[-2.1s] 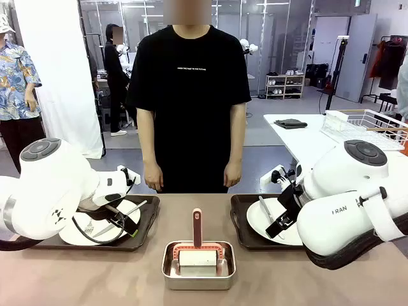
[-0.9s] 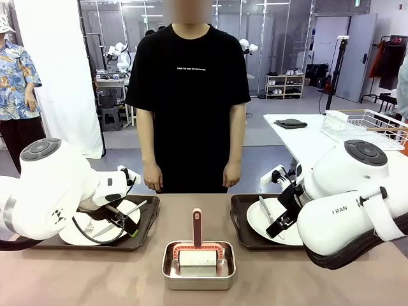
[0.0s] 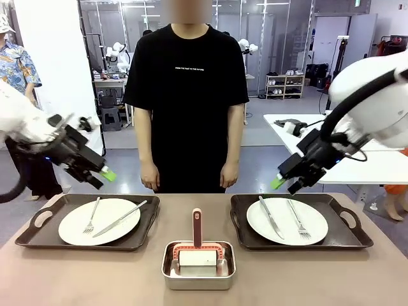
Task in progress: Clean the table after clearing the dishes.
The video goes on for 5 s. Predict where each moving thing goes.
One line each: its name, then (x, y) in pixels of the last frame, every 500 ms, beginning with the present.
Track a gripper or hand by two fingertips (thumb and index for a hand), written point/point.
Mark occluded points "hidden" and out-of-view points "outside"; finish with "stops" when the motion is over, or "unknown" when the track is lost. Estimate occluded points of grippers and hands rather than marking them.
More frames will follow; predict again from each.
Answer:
dark brown tray: (91, 221) (91, 221) (91, 221) (91, 221) (91, 221) (91, 221) (91, 221) (94, 219) (117, 206) (169, 185) (245, 164)
white plate: (99, 222) (99, 222) (99, 222) (99, 222) (99, 222) (99, 222) (99, 222) (102, 220) (124, 205) (174, 183) (247, 161)
silver knife: (119, 219) (119, 219) (119, 219) (119, 219) (119, 219) (119, 219) (119, 219) (121, 218) (139, 205) (182, 182) (247, 160)
silver fork: (92, 217) (92, 217) (92, 217) (92, 217) (92, 217) (92, 217) (92, 217) (94, 215) (116, 200) (164, 181) (239, 162)
hand on the left: (158, 185)/(156, 190) (158, 185)/(156, 190) (157, 185)/(155, 190) (155, 185)/(153, 190) (139, 185)/(137, 190) (100, 186)/(97, 191) (72, 190)/(64, 195) (71, 196)/(57, 200) (89, 186)/(78, 190) (130, 173)/(123, 178) (210, 165)/(202, 168)
hand on the right: (221, 184)/(224, 188) (220, 184)/(224, 188) (219, 184)/(223, 188) (217, 184)/(221, 188) (207, 183)/(210, 187) (181, 184)/(184, 189) (160, 191)/(165, 198) (156, 200)/(161, 206) (170, 187)/(176, 193) (207, 169)/(212, 173) (251, 149)/(257, 150)
robot's left gripper: (117, 183)/(105, 188) (63, 164)/(63, 179) (8, 151)/(17, 176) outside outside stops
robot's right gripper: (289, 194)/(271, 189) (321, 175)/(315, 153) (375, 172)/(378, 143) outside outside stops

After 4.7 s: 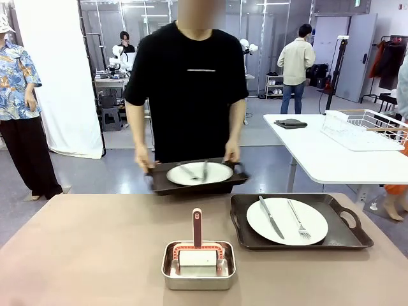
dark brown tray: (197, 176) (278, 156) (296, 147) (300, 141) (308, 138) stops
white plate: (200, 173) (279, 153) (294, 144) (296, 138) (306, 136) stops
silver knife: (205, 171) (276, 152) (289, 143) (292, 137) (301, 135) (303, 135) (303, 135) (303, 135) (301, 133) (298, 131) (296, 124)
silver fork: (189, 173) (272, 155) (287, 146) (291, 140) (301, 138) stops
dark gray cloth: (291, 124) (291, 124) (291, 124) (291, 124) (291, 124) (291, 124) (291, 124) (290, 113) (295, 115) (301, 120) (306, 121)
hand on the left: (152, 167)/(146, 173) (248, 164)/(240, 165) (284, 159)/(276, 160) (298, 154)/(290, 154) (299, 150)/(292, 151) (279, 154)/(275, 158) (278, 153)/(273, 158) (286, 138)/(282, 144) (296, 132)/(293, 138) (307, 130)/(304, 135) (316, 123)/(313, 128)
hand on the right: (226, 161)/(232, 164) (267, 142)/(273, 140) (272, 133)/(278, 131) (273, 127)/(278, 127) (280, 125)/(285, 125) (280, 122)/(285, 121) (283, 125)/(288, 120) (289, 106)/(293, 102) (289, 109)/(294, 106) (288, 119)/(293, 117) (292, 118)/(298, 116)
robot's left gripper: outside outside outside outside (32, 115)/(39, 127) (98, 154)/(105, 140) (128, 216)/(139, 190) (129, 217)/(140, 191) (135, 224)/(146, 200) (176, 205)/(184, 184) (197, 198)/(201, 179)

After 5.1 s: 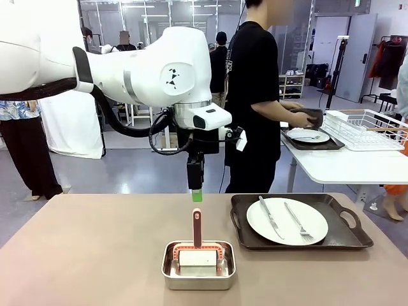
silver knife: (297, 119) (294, 108) (308, 106) (304, 107) (298, 108) (319, 90) (329, 104) (330, 110) (330, 117) stops
dark gray cloth: (307, 119) (303, 102) (327, 109) (314, 108) (321, 123) (294, 135) (299, 127) (302, 127) (305, 127) (307, 126) (309, 125)
hand on the left: (316, 119)/(313, 125) (306, 98)/(310, 105) (335, 106)/(332, 117) (319, 106)/(319, 114) (328, 120)/(324, 129) (302, 133)/(298, 142) (309, 124)/(304, 135) (312, 124)/(307, 135) (315, 124)/(309, 135) (317, 123)/(311, 134) (319, 122)/(313, 133)
hand on the right: (296, 109)/(303, 106) (288, 103)/(293, 102) (291, 104)/(296, 101) (289, 104)/(293, 102) (287, 107)/(290, 105) (316, 98)/(319, 96) (328, 106)/(331, 104) (310, 114)/(314, 112) (292, 121)/(297, 120) (293, 119)/(299, 118) (299, 115)/(305, 114)
robot's left gripper: (198, 200)/(201, 182) (196, 205)/(199, 187) (197, 217)/(199, 199) (200, 229)/(202, 210) (199, 240)/(200, 219) (198, 240)/(198, 220) (198, 236)/(198, 225) (198, 231)/(199, 230) stops

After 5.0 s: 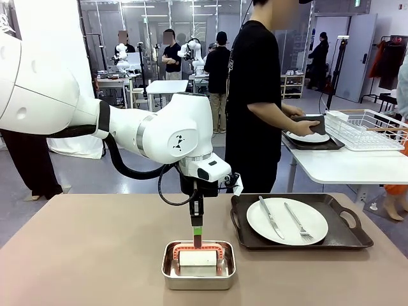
silver fork: hidden hidden (303, 109) (305, 105) (304, 109) (306, 110) (313, 95) (330, 99) (338, 111) (341, 113) (342, 113)
pink lint roller: (198, 245) (198, 245) (190, 215) (164, 165) (138, 183) (142, 185) (142, 187) (140, 205) (146, 215) (141, 221) (128, 223)
dark gray cloth: (309, 125) (311, 115) (318, 112) (321, 116) (311, 108) (323, 114) (319, 126) (300, 128) (301, 127) (303, 124) (303, 121)
hand on the left: (319, 122)/(313, 133) (315, 112)/(315, 121) (321, 109)/(322, 118) (328, 112)/(325, 123) (315, 105)/(317, 115) (323, 110)/(328, 118) (326, 123)/(324, 134) (310, 125)/(305, 136) (311, 124)/(306, 136) (314, 122)/(308, 133) (314, 118)/(309, 128)
hand on the right: (299, 115)/(305, 114) (294, 109)/(299, 107) (292, 106)/(297, 103) (294, 105)/(300, 103) (292, 104)/(297, 101) (291, 105)/(295, 103) (304, 98)/(308, 97) (331, 100)/(336, 99) (328, 108)/(333, 106) (304, 121)/(308, 122) (287, 128)/(290, 131)
robot's left gripper: (199, 233)/(199, 229) (199, 233)/(199, 229) (198, 219)/(198, 214) (158, 143)/(155, 141) (130, 164)/(124, 164) (145, 166)/(139, 168) (137, 173)/(131, 175) (135, 191)/(130, 193) (140, 203)/(135, 205) (133, 209)/(128, 212) (124, 211)/(119, 213)

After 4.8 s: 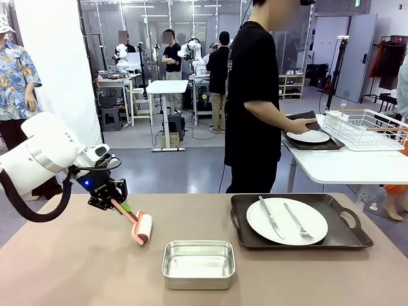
white plate: (308, 136) (309, 130) (310, 125) (308, 120) (306, 115) (306, 110) (303, 114) (320, 92) (342, 91) (364, 110) (377, 118)
pink lint roller: (136, 223) (117, 222) (101, 222) (92, 221) (83, 221) (81, 221) (80, 221) (63, 221) (46, 221) (33, 222) (28, 212)
dark gray cloth: (303, 122) (302, 121) (303, 120) (309, 119) (315, 118) (297, 112) (307, 117) (302, 120) (297, 126) (298, 135) (300, 137)
hand on the left: (316, 120)/(309, 130) (311, 116)/(309, 124) (308, 112)/(311, 119) (316, 113)/(319, 119) (324, 113)/(327, 119) (303, 104)/(307, 113) (313, 110)/(317, 118) (310, 116)/(311, 123) (306, 124)/(304, 132) (304, 134)/(300, 143) (309, 136)/(305, 146)
hand on the right: (287, 129)/(290, 133) (288, 125)/(291, 128) (288, 120)/(291, 123) (288, 112)/(288, 116) (287, 104)/(286, 109) (288, 99)/(287, 105) (285, 104)/(284, 110) (300, 91)/(298, 97) (325, 89)/(324, 92) (353, 97)/(356, 95) (354, 104)/(362, 99)
robot's left gripper: (129, 210)/(124, 213) (115, 210)/(110, 212) (94, 208)/(88, 209) (80, 207)/(74, 208) (80, 207)/(74, 208) (80, 207)/(74, 208) (79, 206)/(73, 206) (67, 206)/(61, 206) (48, 207)/(42, 206) (37, 208)/(30, 206) (36, 201)/(30, 200)

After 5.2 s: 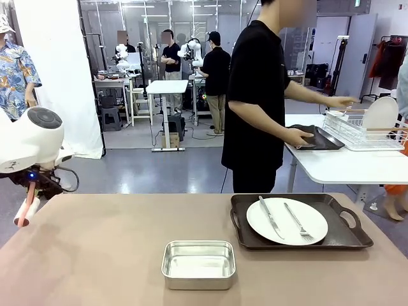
pink lint roller: (28, 205) (13, 166) (12, 162) (18, 159) (29, 158) (60, 159) (120, 167) (189, 175) (200, 194) (199, 202) (198, 224)
dark gray cloth: (302, 136) (304, 110) (296, 110) (293, 114) (292, 121) stops
hand on the left: (313, 135)/(309, 145) (317, 110)/(311, 119) (309, 109)/(304, 119) (296, 122)/(293, 130) (280, 143)/(278, 149) (272, 153)/(266, 159) (269, 156)/(260, 163) (273, 156)/(263, 162) (260, 156)/(253, 162) (229, 160)/(224, 165) (175, 178)/(171, 183)
hand on the right: (347, 106)/(358, 101) (300, 106)/(306, 103) (291, 108)/(296, 107) (289, 111)/(293, 109) (292, 114)/(296, 110) (293, 121)/(300, 117) outside outside (264, 151)/(268, 153) (257, 153)/(259, 156) (228, 155)/(231, 159)
robot's left gripper: (34, 191)/(27, 189) (17, 153)/(10, 151) (12, 145)/(4, 144) (13, 144)/(5, 143) (14, 144)/(6, 143) (60, 135)/(54, 135) (105, 149)/(105, 147) (194, 157)/(194, 152) (200, 186)/(201, 181) (201, 185)/(202, 179) (202, 212)/(203, 206)

